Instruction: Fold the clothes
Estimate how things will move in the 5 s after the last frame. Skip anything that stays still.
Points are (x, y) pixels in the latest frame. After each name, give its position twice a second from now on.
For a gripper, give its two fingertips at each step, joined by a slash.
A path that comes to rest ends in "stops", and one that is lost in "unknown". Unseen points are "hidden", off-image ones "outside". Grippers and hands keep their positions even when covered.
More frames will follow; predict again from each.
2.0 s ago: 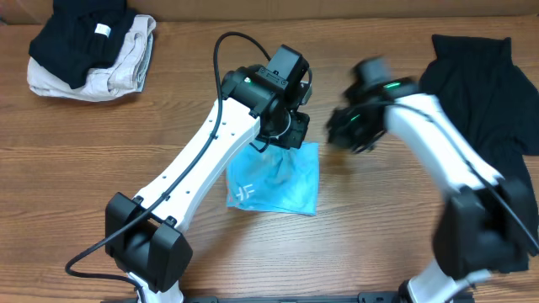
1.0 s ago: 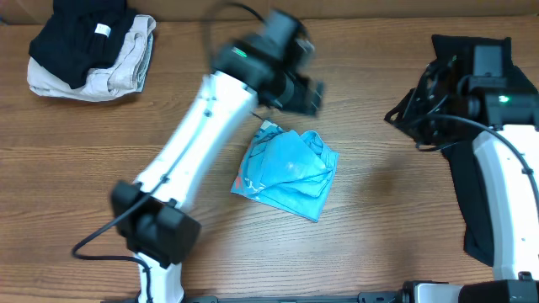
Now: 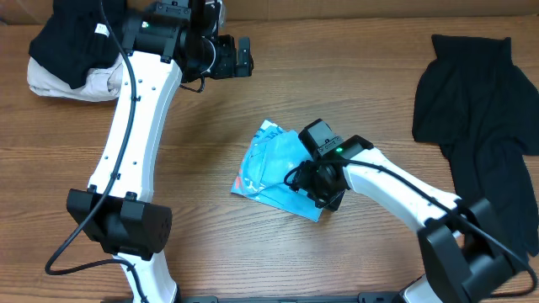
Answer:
light blue T-shirt: (286, 172) (286, 172) (287, 175) (299, 202) (301, 208) (302, 210) (302, 210) (303, 213) (304, 218) stops
robot's left gripper: (210, 70)/(252, 65) (207, 72)/(250, 67) (203, 71)/(246, 67) (196, 69)/(240, 67) (194, 68)/(238, 68) (193, 68)/(238, 68) stops
robot's right gripper: (295, 191)/(318, 203) (304, 196)/(309, 198) (316, 201)/(316, 201) (325, 236)/(325, 236) (313, 229)/(335, 235) (320, 201)/(344, 209) (336, 210)/(336, 210) (326, 254)/(326, 254) (308, 228)/(341, 240) (344, 203)/(354, 209) (369, 210)/(370, 210)

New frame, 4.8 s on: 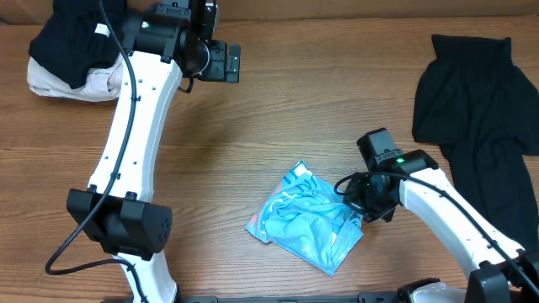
light blue T-shirt: (305, 218) (307, 218) (305, 218) (295, 205) (289, 193) (289, 187) (285, 184) (276, 176) (247, 128) (240, 116) (239, 115)
robot's left gripper: (191, 68)/(235, 70) (190, 68)/(235, 71) (190, 68)/(235, 71) (190, 68)/(235, 70) (191, 69)/(236, 71) (219, 112)/(261, 120) (267, 181)/(300, 203) (248, 177)/(277, 201) (203, 104)/(235, 125) (260, 78)/(293, 98) (260, 118)/(291, 136)
robot's right gripper: (354, 208)/(355, 208) (357, 203)/(380, 219) (340, 233)/(347, 237) (329, 221)/(331, 221) (312, 155)/(319, 157) (355, 105)/(382, 117) (386, 107)/(415, 122) stops

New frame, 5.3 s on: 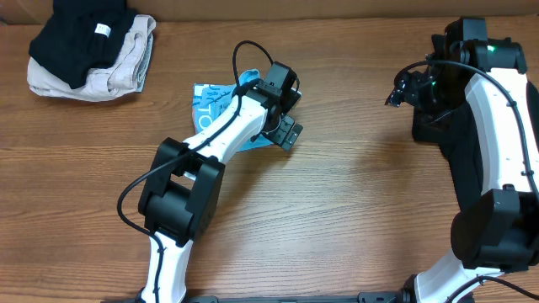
light blue T-shirt: (238, 114) (237, 114) (226, 109) hidden hidden (35, 7) (65, 22) (72, 34) (76, 36) stops
robot's left gripper: (258, 119)/(289, 138) (266, 130)/(272, 134) (244, 109)/(245, 109) outside outside outside (80, 7)/(94, 10) (125, 59)/(164, 60) outside/(155, 2) outside outside
robot's right gripper: (386, 104)/(417, 120) (386, 104)/(417, 120) (386, 104)/(417, 119) (386, 106)/(417, 121) (386, 112)/(417, 128) (386, 112)/(417, 128) (386, 109)/(417, 125) (387, 111)/(416, 125) (428, 40)/(479, 53) (513, 64)/outside outside

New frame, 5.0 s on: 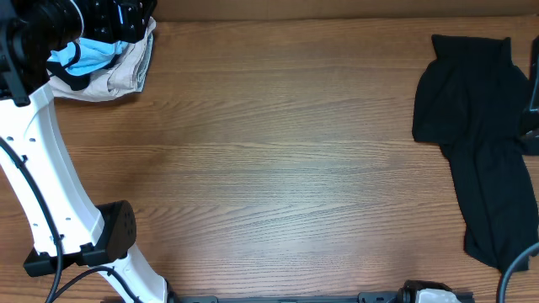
robot's left gripper: outside outside/(154, 0) outside/(154, 0) outside/(154, 0) outside/(154, 0) outside/(154, 0) outside/(156, 4) (134, 120)/(185, 133) (159, 135)/(207, 158) (161, 160)/(207, 176) (160, 173)/(205, 186)
robot's right gripper: outside (443, 83)/(508, 73) (388, 152)/(436, 142) (378, 174)/(420, 168) stops

